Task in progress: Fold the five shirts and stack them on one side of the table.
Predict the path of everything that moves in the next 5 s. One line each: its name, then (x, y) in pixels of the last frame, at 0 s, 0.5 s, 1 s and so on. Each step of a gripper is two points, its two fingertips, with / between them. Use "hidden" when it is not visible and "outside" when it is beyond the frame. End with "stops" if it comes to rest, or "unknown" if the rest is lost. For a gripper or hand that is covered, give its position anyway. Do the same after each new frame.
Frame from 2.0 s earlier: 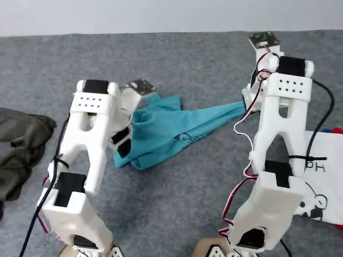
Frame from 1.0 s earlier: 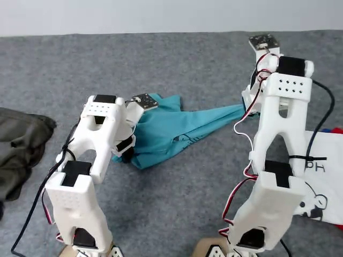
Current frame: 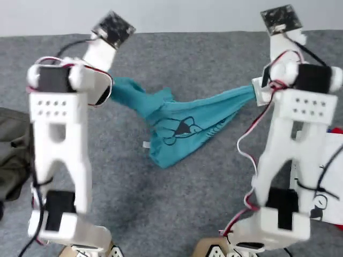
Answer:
teal printed T-shirt: (180, 118) (180, 118) (174, 129) (166, 153) (163, 180) (163, 180) (163, 158) (170, 145) (171, 139) (174, 119) (172, 115)
left gripper: (102, 91)/(99, 88) (80, 58)/(81, 64) (42, 64)/(42, 73) (18, 78)/(19, 89) outside outside (4, 93)/(9, 102) (58, 65)/(60, 71) (85, 55)/(87, 60) (99, 31)/(102, 36) (105, 28)/(108, 33)
right gripper: (261, 90)/(265, 92) (284, 82)/(290, 83) (309, 90)/(316, 88) (334, 110)/(341, 108) (337, 138)/(342, 135) (333, 136)/(339, 133) (324, 112)/(331, 111) (290, 97)/(295, 95) (272, 80)/(277, 78) (268, 53)/(273, 51) (259, 48)/(264, 47)

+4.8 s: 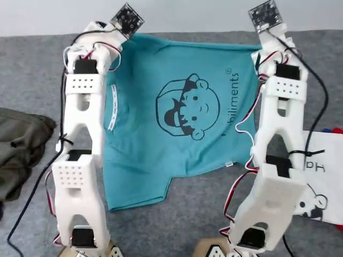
teal printed T-shirt: (173, 114) (171, 117) (169, 120) (168, 126) (166, 133) (166, 140) (167, 147) (167, 152) (167, 154) (167, 154) (172, 154)
left gripper: (106, 26)/(108, 31) (105, 31)/(107, 36) (104, 36)/(106, 40) (102, 55)/(105, 56) (101, 77)/(103, 75) (102, 103)/(104, 100) (102, 140)/(104, 136) (105, 176)/(107, 172) (110, 195)/(110, 191) (105, 191)/(106, 181) (99, 182)/(102, 170)
right gripper: (267, 50)/(271, 49) (248, 45)/(252, 44) (229, 40)/(234, 39) (234, 62)/(238, 61) (243, 91)/(247, 91) (248, 108)/(252, 109) (247, 121)/(251, 122) (245, 137)/(249, 138) (245, 141)/(249, 142) (245, 141)/(250, 142) (253, 132)/(264, 131)

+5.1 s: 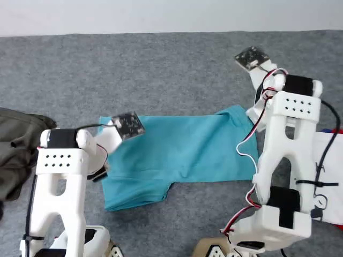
left gripper: (98, 180)/(102, 168) (109, 148)/(100, 138) (117, 133)/(107, 131) (118, 138)/(109, 136) stops
right gripper: (255, 130)/(267, 128) (246, 117)/(259, 117) (244, 116)/(257, 115) (242, 113)/(255, 113) (236, 112)/(247, 112) (234, 114)/(242, 115) (241, 116)/(247, 116) (242, 114)/(248, 114) (242, 111)/(250, 113) (242, 109)/(251, 111) (242, 117)/(250, 118)

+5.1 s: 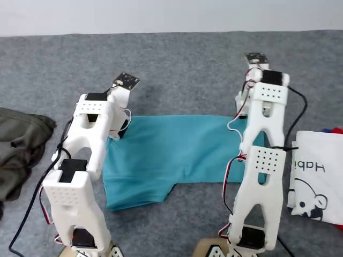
left gripper: (120, 138)/(111, 136) (121, 138)/(111, 136) (122, 131)/(113, 129) (110, 109)/(98, 107) outside outside outside outside outside outside outside
right gripper: (242, 118)/(250, 120) (266, 127)/(273, 130) (266, 98)/(277, 101) (250, 112)/(260, 113) (197, 159)/(206, 153) (145, 206)/(151, 194) (147, 208)/(152, 195) (151, 208)/(155, 195) (149, 202)/(152, 192) (148, 193)/(149, 189) (148, 174)/(150, 171)

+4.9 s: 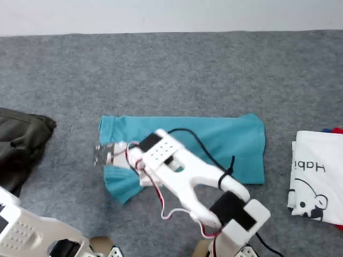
teal printed T-shirt: (179, 152) (182, 147) (183, 146) (184, 146) (184, 146) (184, 146) (184, 145) (183, 145) (183, 144) (181, 143) (179, 142)
right gripper: (148, 179)/(150, 175) (147, 157)/(149, 153) (151, 144)/(156, 137) (172, 138)/(179, 132) (202, 136)/(211, 133) (232, 135)/(244, 134) (245, 134)/(256, 134) (246, 134)/(255, 135) (248, 134)/(253, 135) (242, 127)/(248, 128) (237, 120)/(243, 121)

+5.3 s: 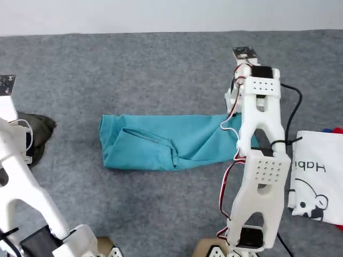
teal printed T-shirt: (178, 141) (179, 141) (179, 141) (171, 142) (159, 142) (151, 142) (143, 141) stops
right gripper: (234, 116)/(240, 117) (238, 123)/(247, 123) (238, 129)/(245, 129) (213, 126)/(217, 126) (175, 124)/(179, 122) (150, 127)/(154, 124) (125, 130)/(129, 127) (125, 128)/(130, 123) (141, 122)/(149, 117) (131, 136)/(139, 130) (115, 152)/(122, 145)

